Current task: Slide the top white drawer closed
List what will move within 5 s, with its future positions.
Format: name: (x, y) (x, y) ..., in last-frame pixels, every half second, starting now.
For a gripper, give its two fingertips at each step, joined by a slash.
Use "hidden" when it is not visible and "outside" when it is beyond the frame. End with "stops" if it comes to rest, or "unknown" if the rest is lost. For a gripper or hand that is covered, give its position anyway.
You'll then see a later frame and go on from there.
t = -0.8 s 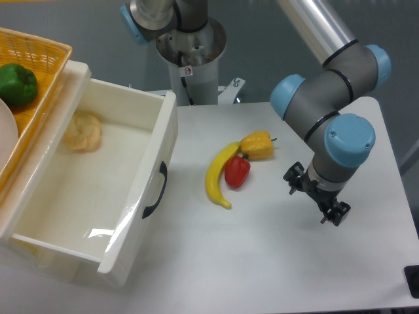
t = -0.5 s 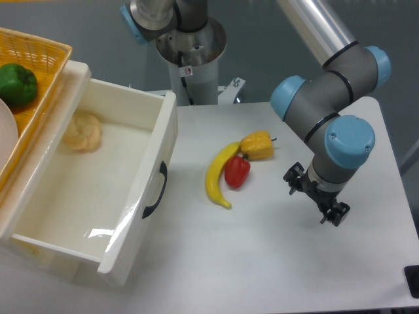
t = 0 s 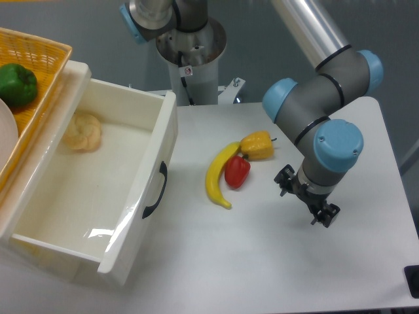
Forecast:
white drawer with black handle: (100, 179) (100, 179) (100, 179) (100, 179) (100, 179) (100, 179) (100, 179) (99, 179) (92, 177) (82, 176) (71, 173)
gripper: (311, 220)/(283, 194) (301, 215)/(269, 195) (271, 226)/(257, 221) (238, 227)/(235, 226) (210, 215)/(210, 215) (176, 202)/(176, 202) (172, 197)/(172, 197) (166, 193)/(166, 193) (158, 188)/(158, 188) (149, 185)/(149, 185) (140, 179)/(140, 179)

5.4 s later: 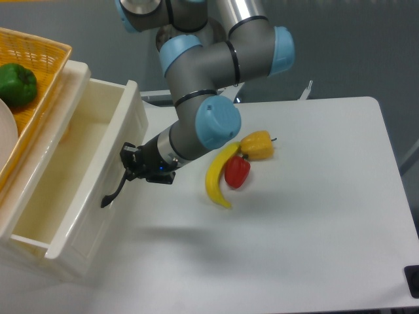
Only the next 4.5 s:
white drawer with black handle: (62, 170) (49, 166) (38, 163) (31, 162) (28, 161) stops
gripper: (128, 176)/(128, 176) (115, 172)/(115, 172) (103, 167)/(103, 167) (95, 165)/(95, 165) (91, 164)/(91, 164) (96, 167)/(90, 163) (144, 176)/(129, 169) (218, 180)/(182, 168) (295, 184)/(256, 177) (347, 192)/(310, 173)

